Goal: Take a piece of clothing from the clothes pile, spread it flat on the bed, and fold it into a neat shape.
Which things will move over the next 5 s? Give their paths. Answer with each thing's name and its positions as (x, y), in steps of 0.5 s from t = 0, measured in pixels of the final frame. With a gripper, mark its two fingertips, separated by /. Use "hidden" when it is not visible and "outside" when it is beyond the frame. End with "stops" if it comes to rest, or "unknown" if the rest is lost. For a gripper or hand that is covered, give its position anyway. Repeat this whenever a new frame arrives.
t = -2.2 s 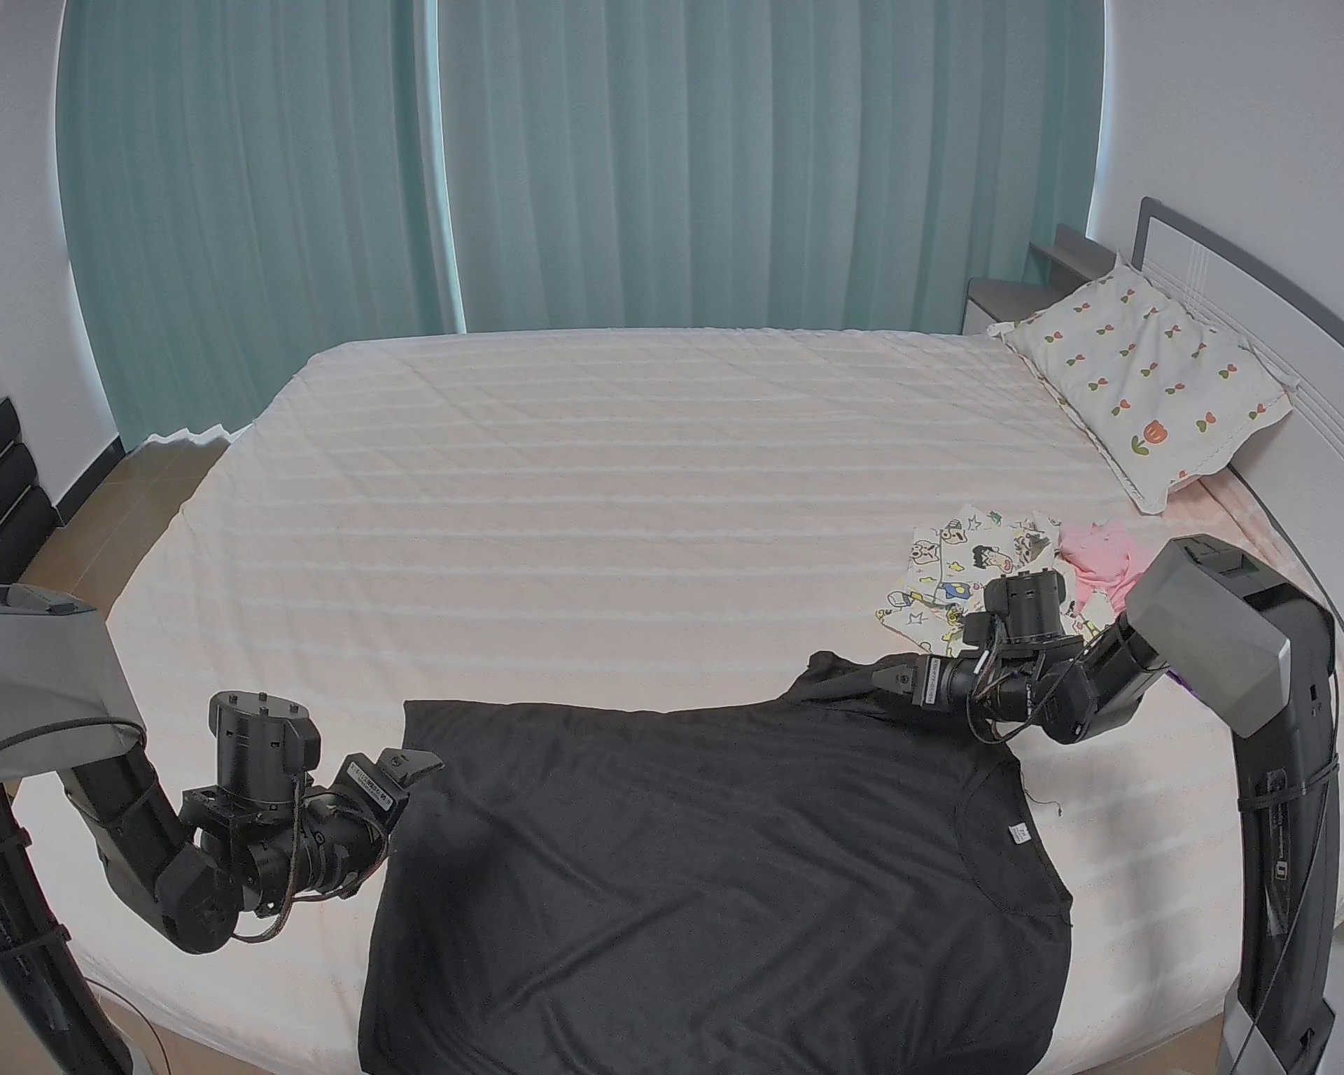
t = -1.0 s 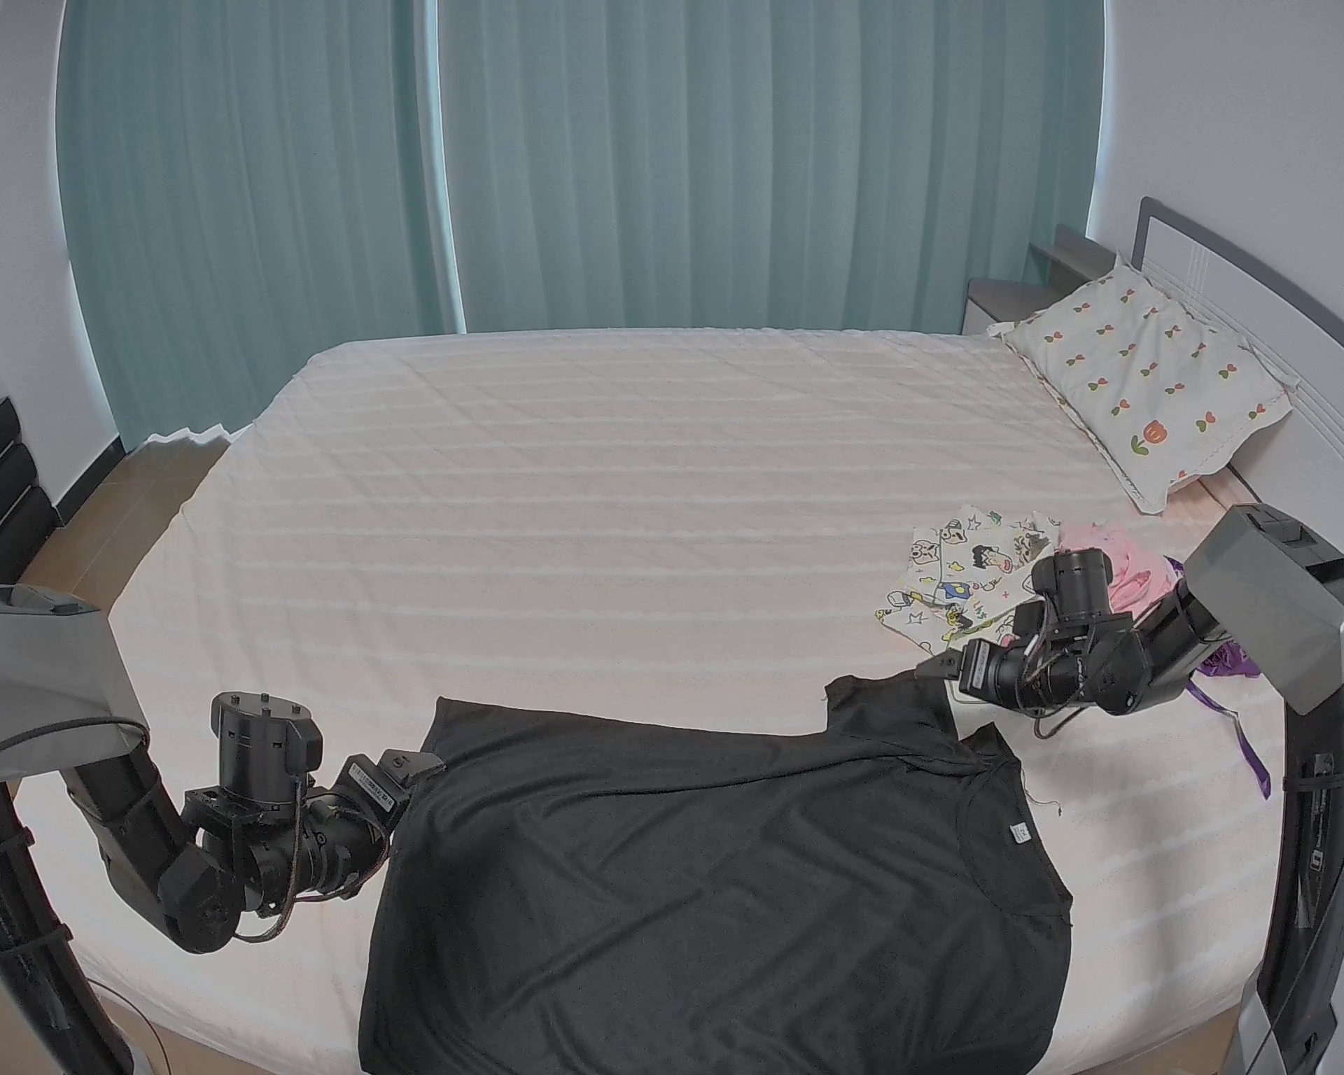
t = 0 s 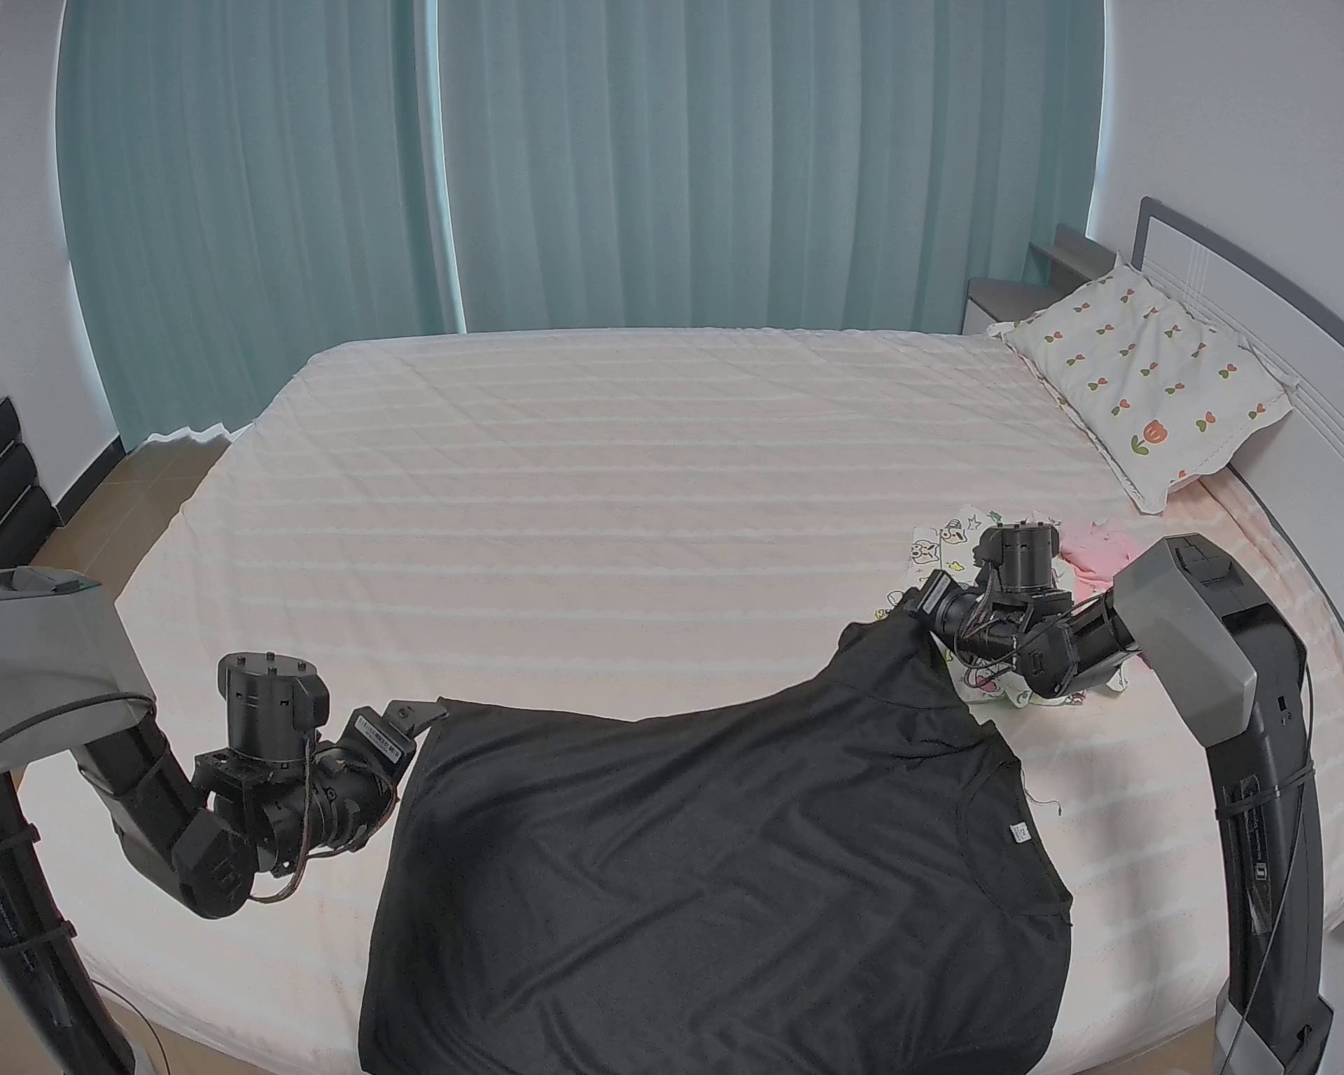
black T-shirt: (729, 878) (729, 874) (729, 873) (729, 872) (726, 853) (725, 851) (727, 854) (729, 821) (730, 788) (729, 764) (729, 760)
robot's left gripper: (393, 796)/(440, 714) (419, 700)/(476, 634) (415, 720)/(479, 673) (452, 696)/(462, 688) (410, 640)/(413, 637) (390, 673)/(440, 632) (362, 702)/(424, 651) (357, 810)/(421, 751) (365, 919)/(436, 866) (375, 906)/(445, 855) (402, 888)/(441, 863)
robot's right gripper: (911, 607)/(914, 610) (917, 588)/(920, 591) (920, 596)/(922, 599) (919, 596)/(922, 599) (924, 540)/(927, 543) (883, 572)/(934, 613) (933, 617)/(989, 664) (1000, 708)/(1052, 769) (1031, 759)/(1069, 828) (1017, 790)/(1056, 856) (1014, 794)/(1054, 858)

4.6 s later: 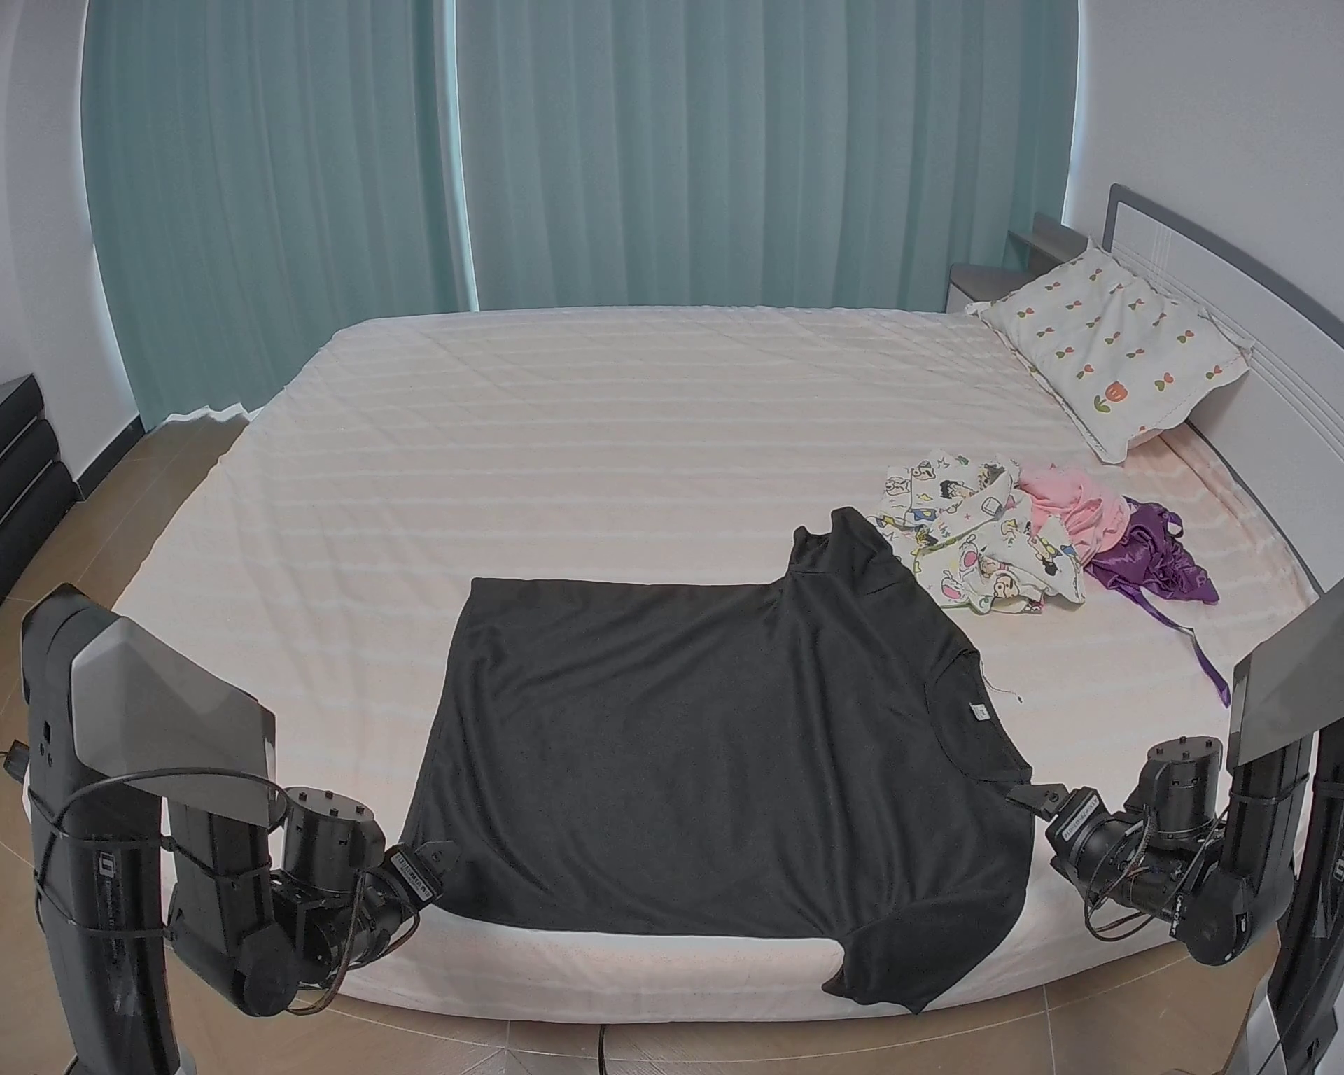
robot's left gripper: (381, 901)/(451, 850) (411, 882)/(425, 873) (389, 920)/(394, 918) (395, 927)/(400, 925) (397, 923)/(402, 920) (397, 922)/(402, 919) (399, 913)/(404, 910) (398, 926)/(402, 923) stops
robot's right gripper: (1015, 792)/(1055, 857) (1014, 794)/(1054, 859) (1011, 801)/(1059, 856) (977, 820)/(1035, 856) (994, 802)/(998, 805) (976, 714)/(982, 717) (984, 735)/(1041, 769) (972, 840)/(1030, 877) (927, 912)/(995, 941) (919, 903)/(967, 924) (970, 923)/(974, 925)

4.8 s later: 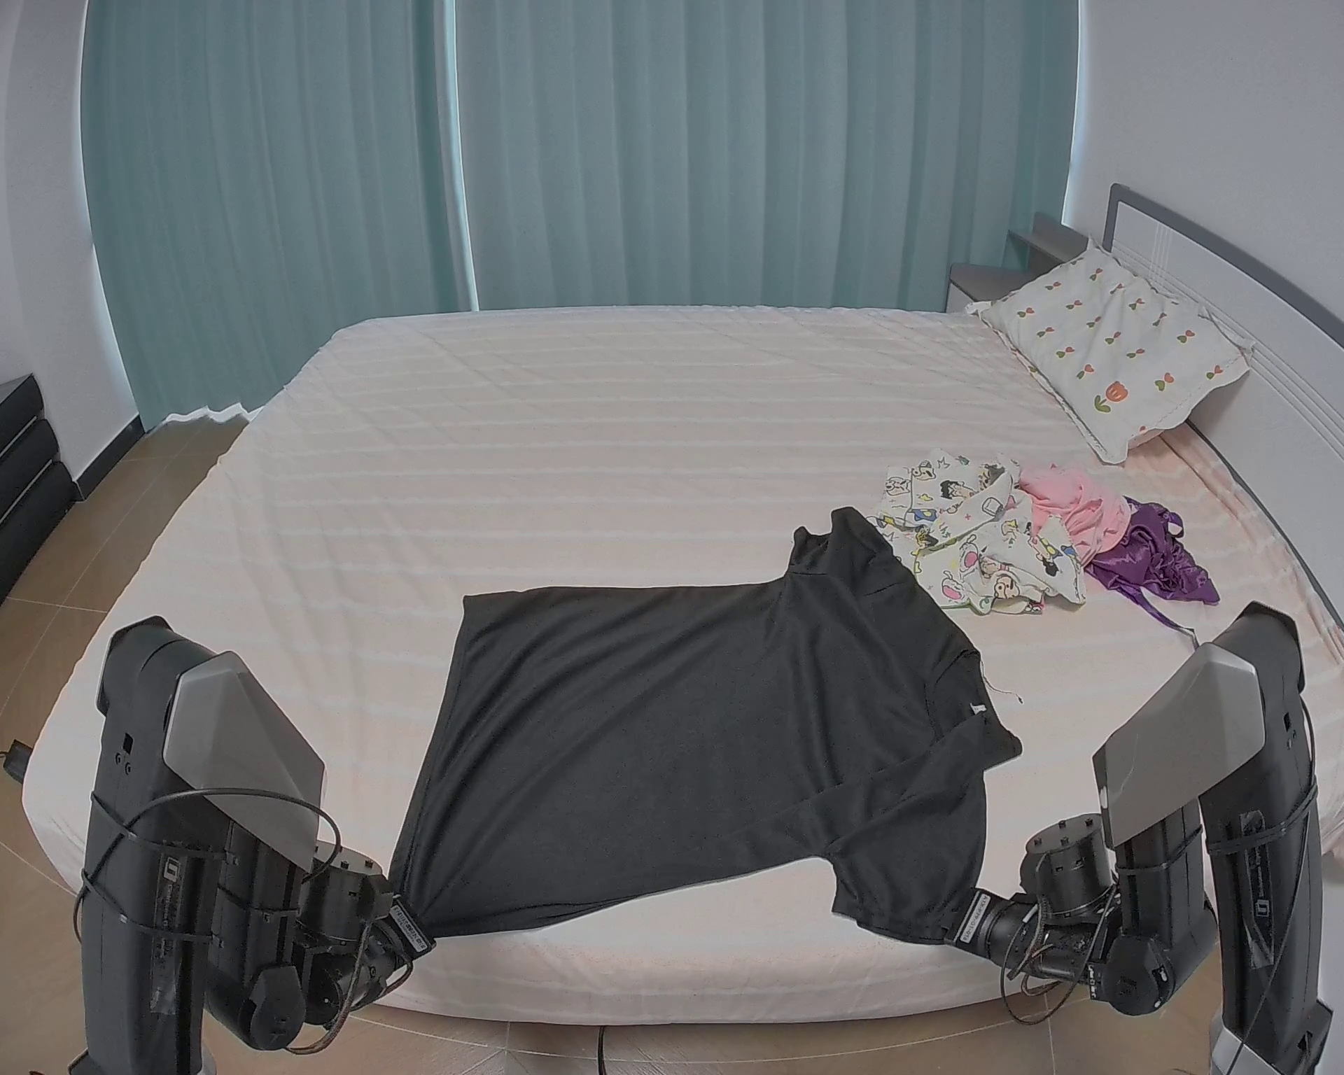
black T-shirt: (714, 739) (716, 750) (719, 762) (718, 779) (712, 800) (709, 805) (716, 785) (722, 766) (725, 754) stops
robot's left gripper: (397, 927)/(402, 925) (395, 918)/(400, 915) (379, 888)/(384, 885) (376, 938)/(381, 936) (365, 979)/(371, 978) (370, 976)/(376, 975) (366, 876)/(371, 874) (371, 838)/(376, 836) (380, 824)/(386, 822) (386, 808)/(392, 806) (400, 797)/(405, 795)
robot's right gripper: (949, 918)/(953, 920) (1000, 907)/(1004, 909) (1046, 932)/(1050, 933) (1073, 952)/(1078, 953) (1086, 974)/(1091, 973) (1087, 955)/(1092, 955) (1071, 819)/(1075, 820) (1039, 749)/(1044, 750) (1010, 705)/(1015, 706) (996, 689)/(1001, 690) (982, 690)/(986, 692)

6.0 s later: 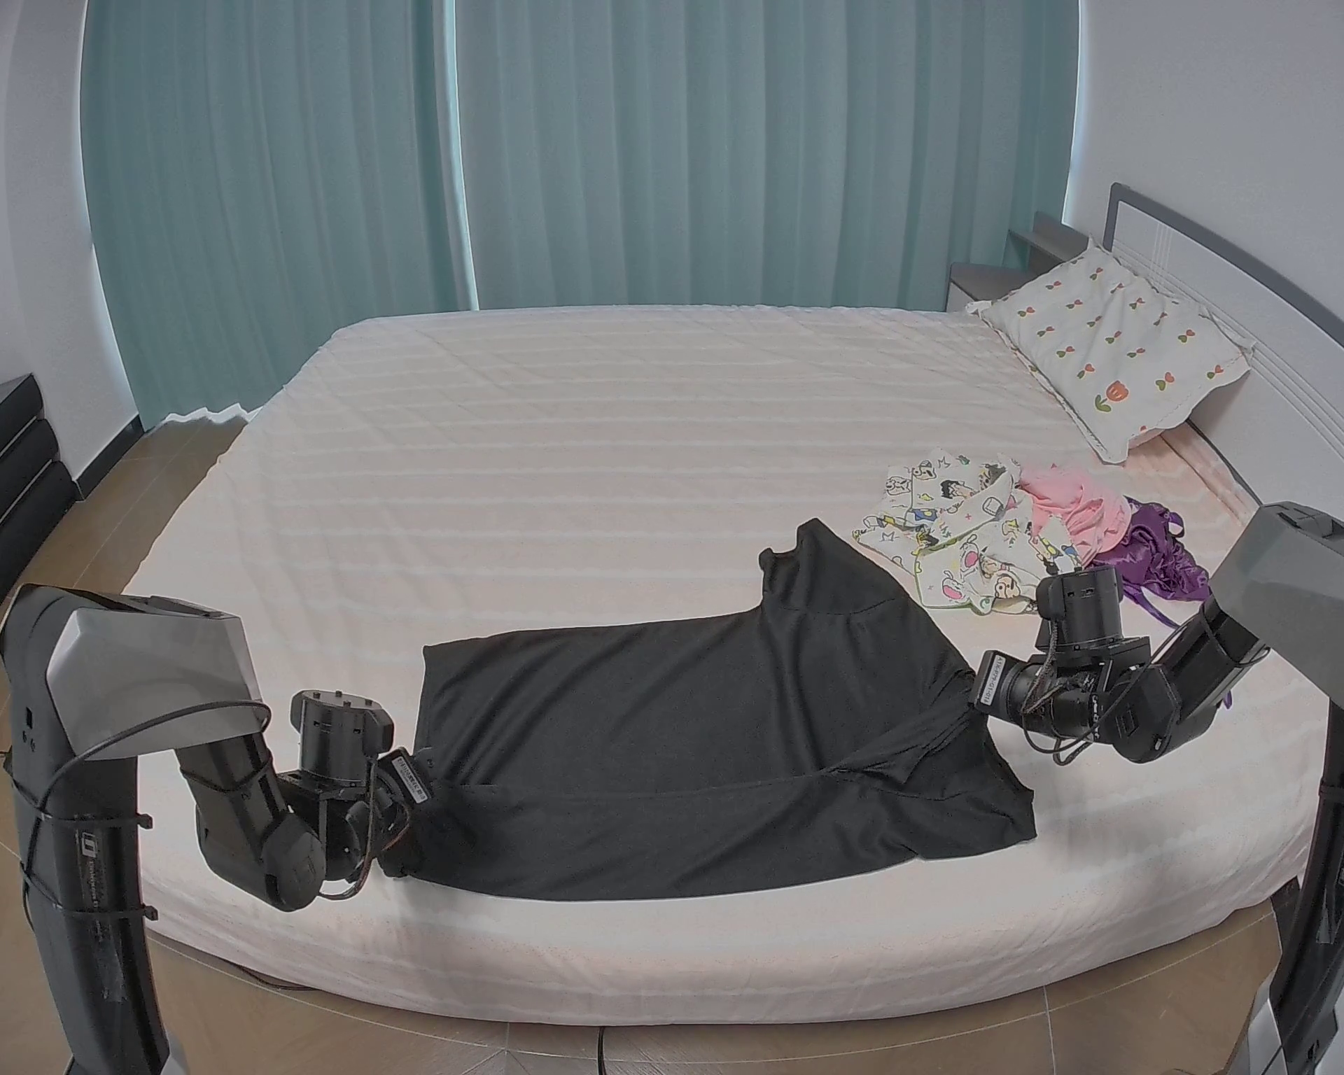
black T-shirt: (722, 747) (722, 750) (722, 753) (722, 754) (722, 772) (722, 796) stops
robot's left gripper: (354, 799)/(430, 757) (322, 831)/(390, 780) (330, 859)/(397, 808) (343, 873)/(409, 822) (346, 855)/(405, 796) (366, 864)/(426, 807) (375, 861)/(436, 805) (368, 853)/(427, 795) (362, 832)/(415, 769) (383, 831)/(437, 769) (396, 833)/(428, 808)
robot's right gripper: (981, 690)/(986, 692) (996, 715)/(1000, 717) (994, 774)/(1020, 784) (986, 777)/(1055, 817) (986, 783)/(1048, 828) (962, 778)/(1023, 815) (937, 790)/(997, 822) (980, 793)/(983, 795) (993, 783)/(995, 785) (989, 788)/(992, 790) (988, 794)/(990, 796)

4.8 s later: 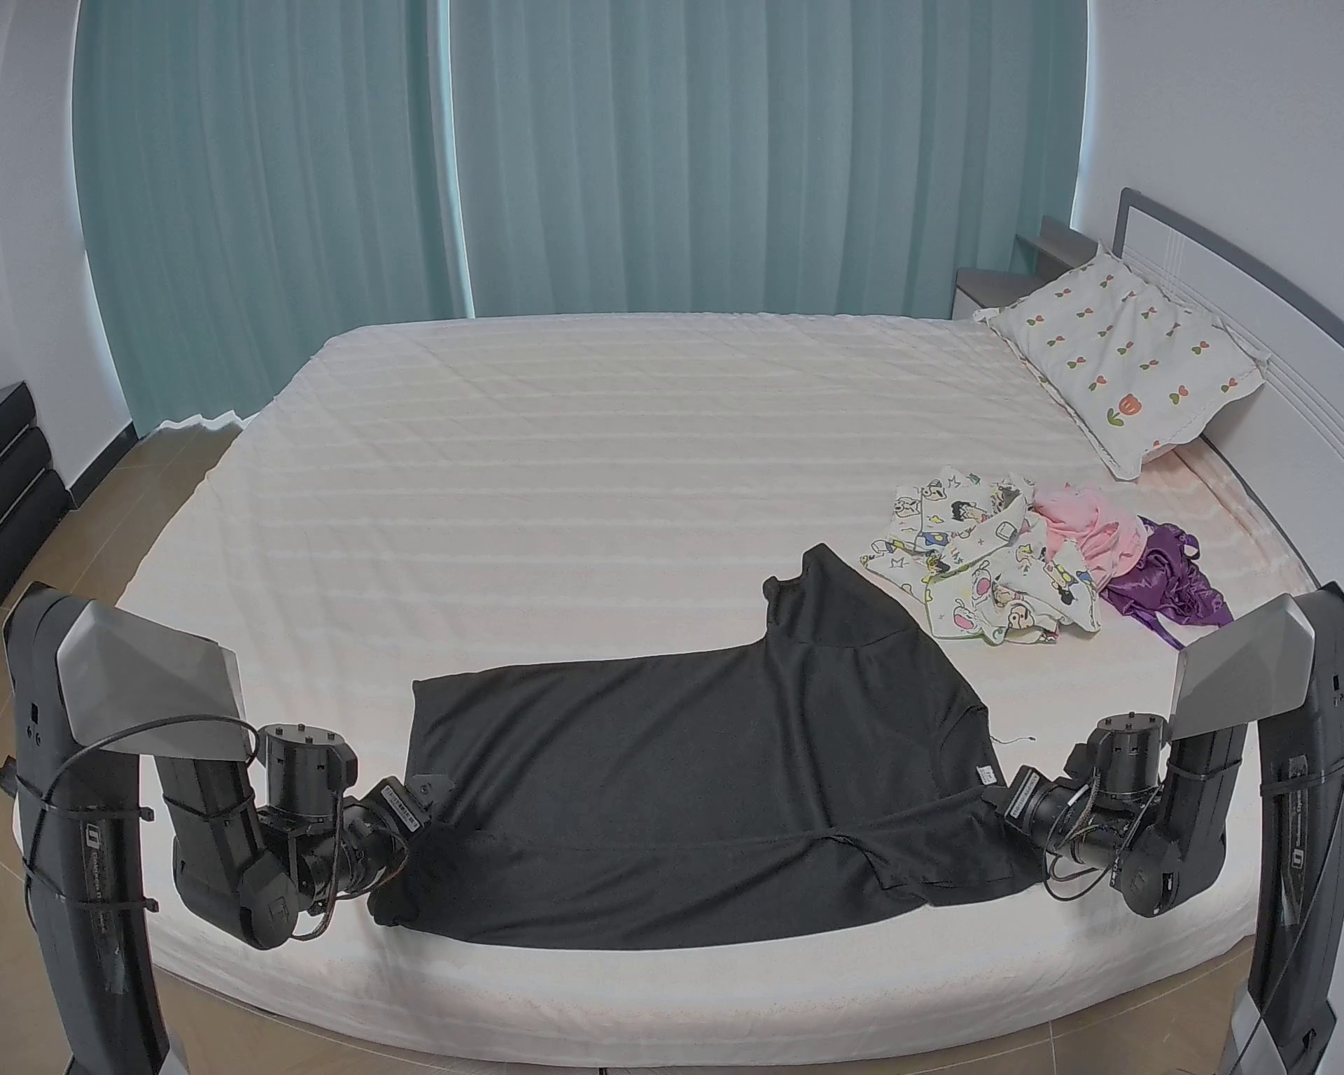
robot's left gripper: (387, 838)/(447, 784) (399, 828)/(402, 825) (379, 814)/(383, 811) (375, 824)/(379, 821) (351, 853)/(413, 801) (356, 858)/(401, 792) (350, 846)/(394, 779) stops
robot's right gripper: (988, 791)/(990, 793) (988, 794)/(990, 796) (986, 784)/(989, 787) (979, 772)/(982, 774) (957, 756)/(1008, 794) (959, 790)/(1005, 841) (970, 780)/(1021, 830) (947, 780)/(1000, 830) (912, 824)/(968, 871) (910, 828)/(966, 875) (936, 841)/(954, 855)

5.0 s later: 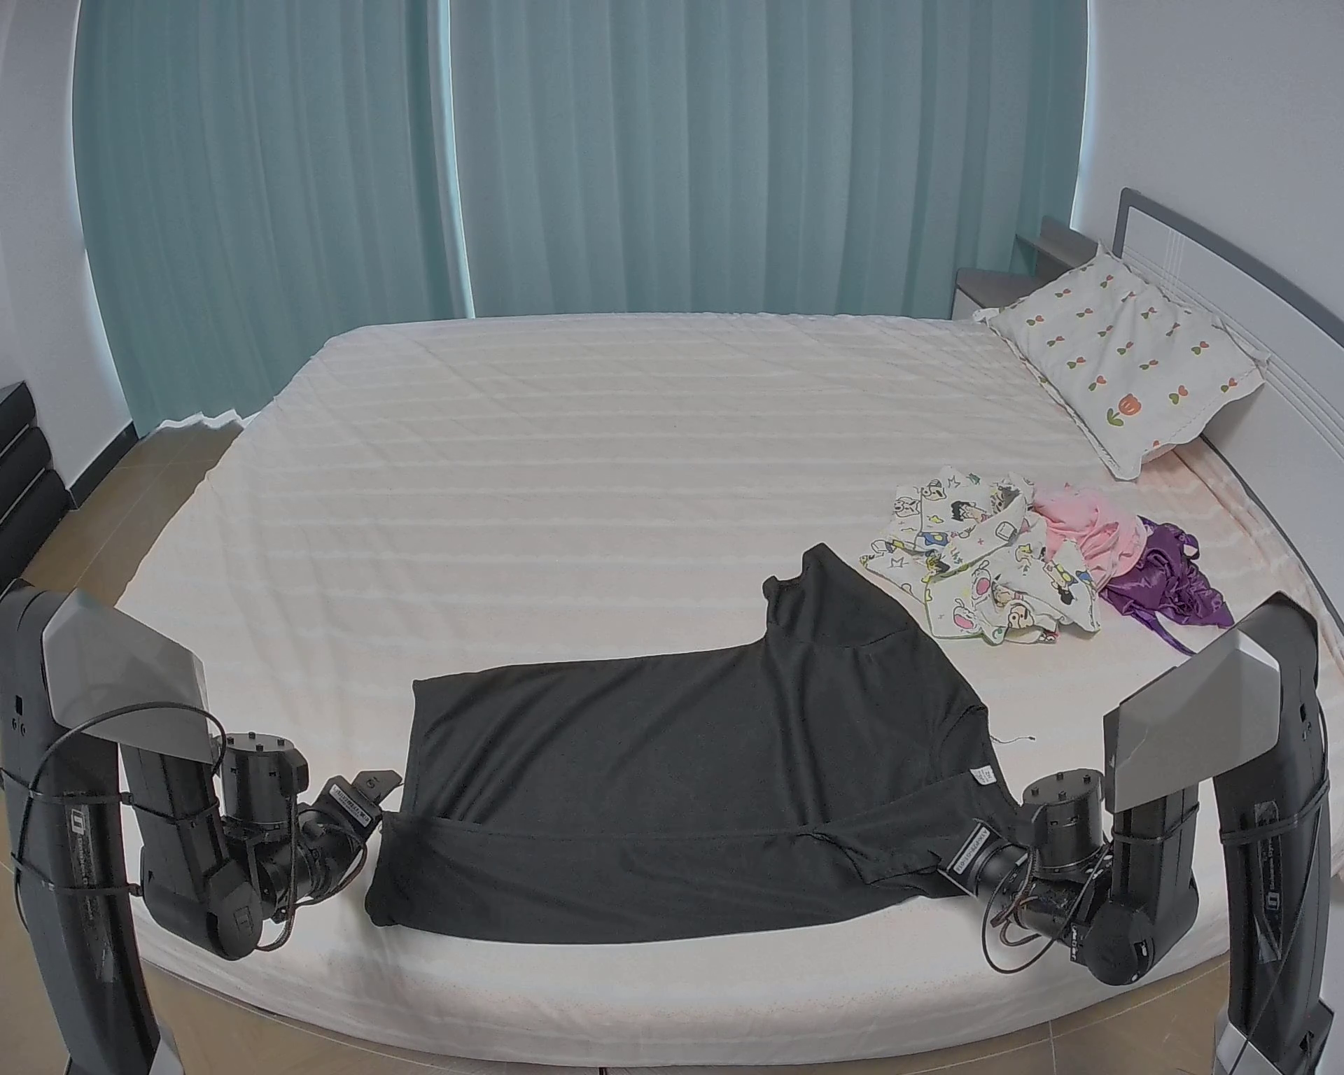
black T-shirt: (720, 789) (720, 789) (720, 789) (720, 790) (720, 791) (720, 792) (720, 790) (720, 789) (720, 789) (721, 810) (722, 840)
robot's right gripper: (936, 841)/(954, 855) (943, 838)/(946, 841) (951, 822)/(954, 824) (944, 857)/(967, 868) (922, 802)/(988, 841) (927, 766)/(982, 805) (970, 763)/(973, 766) (974, 749)/(979, 753) (965, 731)/(1014, 779) stops

